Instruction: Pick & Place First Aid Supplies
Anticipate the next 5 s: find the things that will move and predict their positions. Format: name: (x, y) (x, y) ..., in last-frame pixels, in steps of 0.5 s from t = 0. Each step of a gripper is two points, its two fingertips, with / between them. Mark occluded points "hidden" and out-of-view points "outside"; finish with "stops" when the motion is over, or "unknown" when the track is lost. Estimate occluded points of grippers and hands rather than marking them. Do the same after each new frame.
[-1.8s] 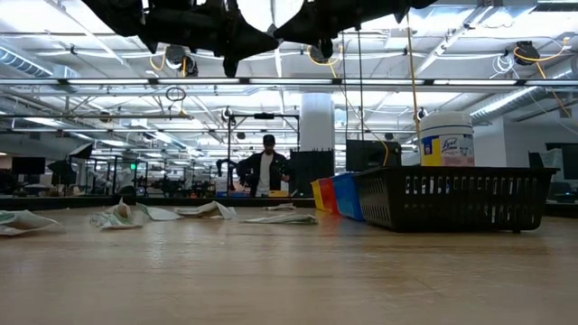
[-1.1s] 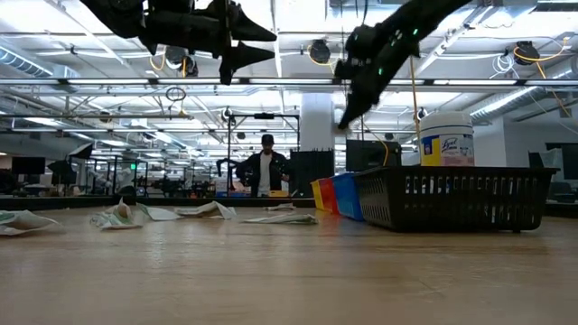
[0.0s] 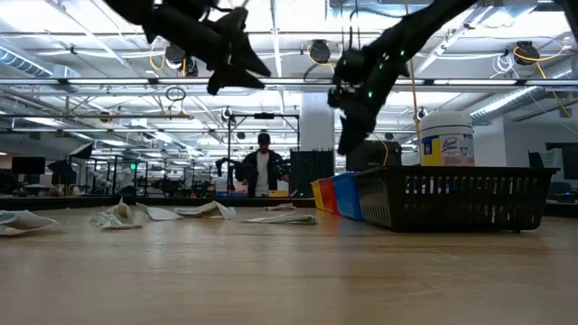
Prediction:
small wrapped bandage: (280, 207) (280, 207) (280, 207) (274, 206) (268, 206) (290, 104) (297, 32) (297, 10) (297, 9) (325, 75) hidden
robot's left gripper: (265, 86)/(270, 75) (267, 130)/(275, 124) (265, 187)/(273, 186) (270, 207)/(278, 208) (258, 206)/(259, 206) (293, 116)/(293, 116) (289, 30)/(289, 30) (292, 21)/(292, 21) (292, 21)/(292, 21) (290, 41)/(290, 23) (291, 40)/(291, 19)
robot's right gripper: (342, 151)/(345, 152) (332, 67)/(338, 74) (343, 27)/(349, 36) (343, 27)/(349, 35) (340, 19)/(346, 27) (337, 25)/(343, 34) (320, 6)/(322, 27) outside/(294, 22) (291, 13)/(291, 13) (322, 73)/(322, 73) (343, 149)/(343, 149)

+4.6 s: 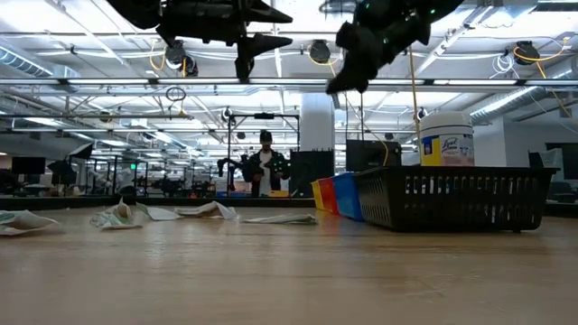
flat white gauze packet: (281, 219) (281, 219) (281, 219) (281, 219) (280, 218) (278, 215) (276, 212) (297, 119) (309, 64) (312, 55) (329, 97)
robot's left gripper: (291, 40)/(290, 20) (291, 40)/(291, 19) (288, 49)/(289, 28) (271, 90)/(270, 77) (261, 151)/(250, 147) (283, 208)/(275, 212) (264, 227)/(263, 227) (309, 129)/(309, 129) (317, 55)/(317, 55) (319, 48)/(319, 48) (303, 99)/(306, 85)
robot's right gripper: (328, 88)/(328, 88) (346, 160)/(346, 160) (346, 166)/(347, 167) (328, 101)/(334, 110) outside/(345, 8) outside outside outside/(344, 12) (324, 28)/(327, 45) (315, 39)/(315, 41) (343, 108)/(343, 108)

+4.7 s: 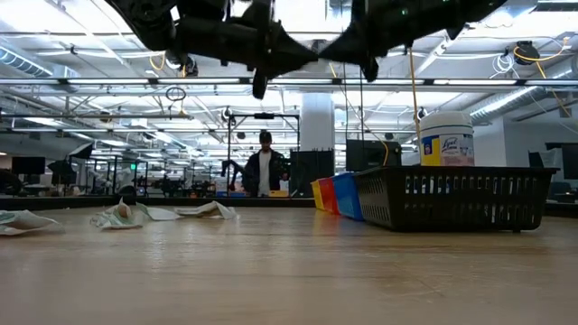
flat white gauze packet: (312, 57) (341, 125) (358, 165) hidden hidden hidden hidden hidden hidden hidden hidden
creased white gauze packet: (206, 211) (206, 211) (217, 201) (245, 176) (272, 151) (293, 127) (304, 106) (315, 85) (349, 143) hidden hidden
robot's left gripper: (317, 60)/(318, 55) (290, 121)/(293, 107) (231, 172)/(228, 165) (215, 212)/(211, 211) (234, 205)/(234, 205) (318, 105)/(318, 105) (326, 85)/(326, 85) (325, 89)/(325, 87) (276, 155)/(280, 136) (205, 190)/(205, 177) (152, 198)/(121, 189)
robot's right gripper: (320, 56)/(320, 56) (353, 139)/(353, 139) (358, 153)/(357, 154) (349, 124)/(351, 129) (346, 113)/(350, 120) (328, 81)/(331, 99) (321, 66)/(321, 82) (321, 76)/(321, 76) (361, 136)/(361, 136) (359, 154)/(356, 153) (359, 154)/(357, 154)

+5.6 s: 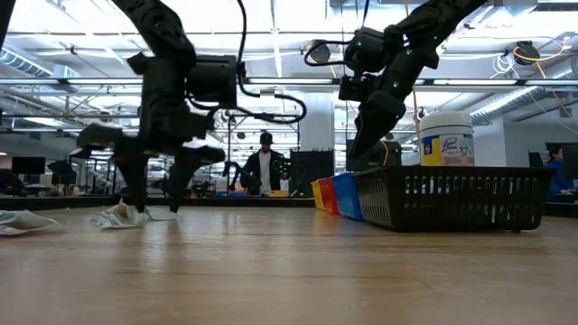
white gauze packet: (159, 213) (168, 209) (238, 135) (266, 89) (290, 86) (324, 132) (358, 168) (366, 175) stops
crumpled white gauze packet: (125, 212) (119, 212) (118, 212) (118, 212) (118, 212) (118, 212) (118, 212) (118, 212) (118, 212) (147, 204) (211, 164)
robot's left gripper: (169, 213)/(137, 212) (162, 218)/(159, 218) (252, 140)/(252, 140) (272, 93)/(272, 93) (295, 85)/(295, 85) (269, 140)/(272, 133) (215, 180)/(209, 173) (152, 193)/(117, 183) (135, 216)/(92, 209) (123, 214)/(120, 214) (245, 163)/(245, 163)
robot's right gripper: (357, 153)/(355, 154) (355, 152)/(353, 153) (319, 108)/(321, 114) (292, 66)/(295, 77) (291, 72)/(293, 78) (325, 120)/(325, 120) (363, 158)/(362, 158) (366, 158)/(361, 158) (364, 158)/(361, 158) (359, 155)/(356, 155) (352, 151)/(354, 154)

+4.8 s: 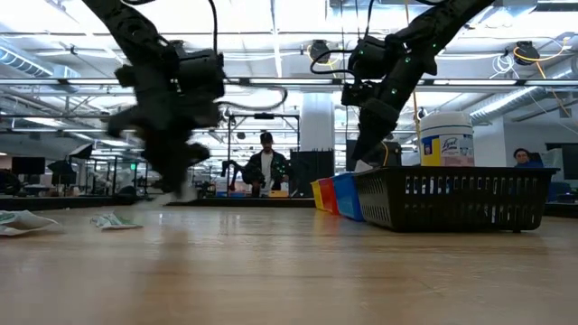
crumpled white gauze packet: (168, 198) (275, 114) (290, 91) (312, 110) (339, 141) (354, 154) hidden hidden hidden hidden hidden
green-printed white packet: (116, 221) (116, 221) (116, 221) (116, 221) (116, 221) (116, 221) (116, 221) (116, 221) (118, 221) (159, 209) (226, 177)
robot's left gripper: (183, 196)/(183, 196) (283, 103)/(283, 103) (299, 72)/(299, 72) (299, 76)/(300, 74) (268, 138)/(269, 130) (230, 166)/(226, 158) (214, 161)/(196, 152) (147, 187)/(112, 181) (136, 217)/(95, 218) (107, 229)/(105, 229) (263, 157)/(263, 157)
robot's right gripper: (357, 154)/(357, 155) (334, 131)/(335, 141) (294, 83)/(296, 97) (298, 96)/(298, 96) (353, 151)/(353, 151) (361, 155)/(358, 154) (359, 155)/(356, 153) (358, 155)/(356, 153) (357, 154)/(355, 152) (355, 153)/(354, 152) (336, 139)/(337, 142)

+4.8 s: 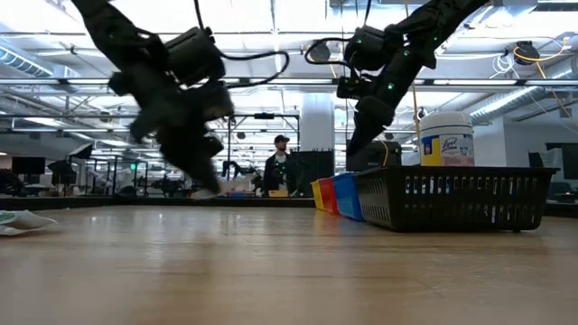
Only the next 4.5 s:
green-printed white packet: (215, 190) (242, 159) (270, 129) (310, 137) (347, 166) hidden hidden hidden hidden hidden
robot's left gripper: (218, 193)/(218, 193) (284, 117)/(284, 117) (288, 112)/(288, 112) (285, 120)/(286, 117) (268, 149)/(272, 139) (238, 176)/(252, 157) (184, 193)/(215, 178) (62, 170)/(107, 171) outside/(29, 177) outside/(15, 197)
robot's right gripper: (352, 151)/(352, 151) (307, 106)/(309, 115) (294, 88)/(295, 94) (310, 113)/(310, 113) (349, 153)/(349, 153) (359, 156)/(357, 158) (356, 154)/(353, 155) (348, 150)/(344, 150) (342, 146)/(340, 146) (342, 146)/(340, 147)

